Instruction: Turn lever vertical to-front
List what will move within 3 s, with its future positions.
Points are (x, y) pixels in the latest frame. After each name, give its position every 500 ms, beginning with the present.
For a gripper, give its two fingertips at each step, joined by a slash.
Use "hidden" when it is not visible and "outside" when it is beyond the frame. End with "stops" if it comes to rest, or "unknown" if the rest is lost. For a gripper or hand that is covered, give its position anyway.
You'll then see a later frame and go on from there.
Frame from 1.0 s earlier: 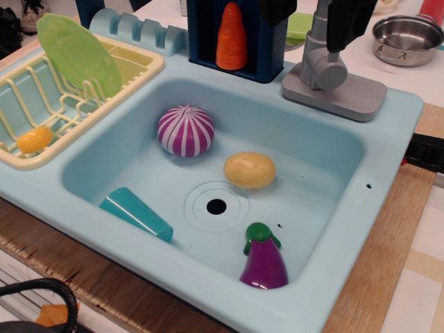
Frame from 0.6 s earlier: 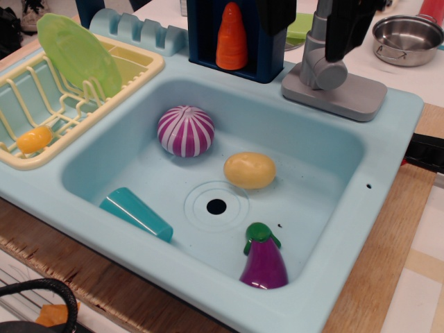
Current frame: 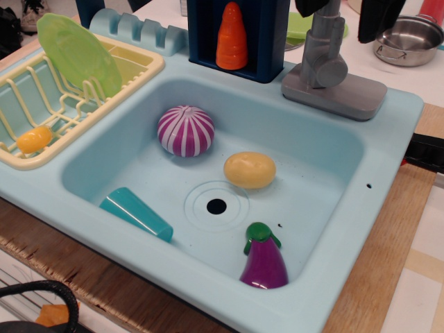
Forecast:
grey faucet lever: (332, 63) (332, 63) (332, 63) (327, 67) (323, 68) (319, 69) (318, 69)
black robot gripper: (305, 16)/(365, 42) (320, 26)/(357, 41) (323, 43)/(337, 49) (309, 53)/(324, 59) (297, 58)/(312, 63) (210, 83)/(219, 85) (136, 88)/(145, 90)

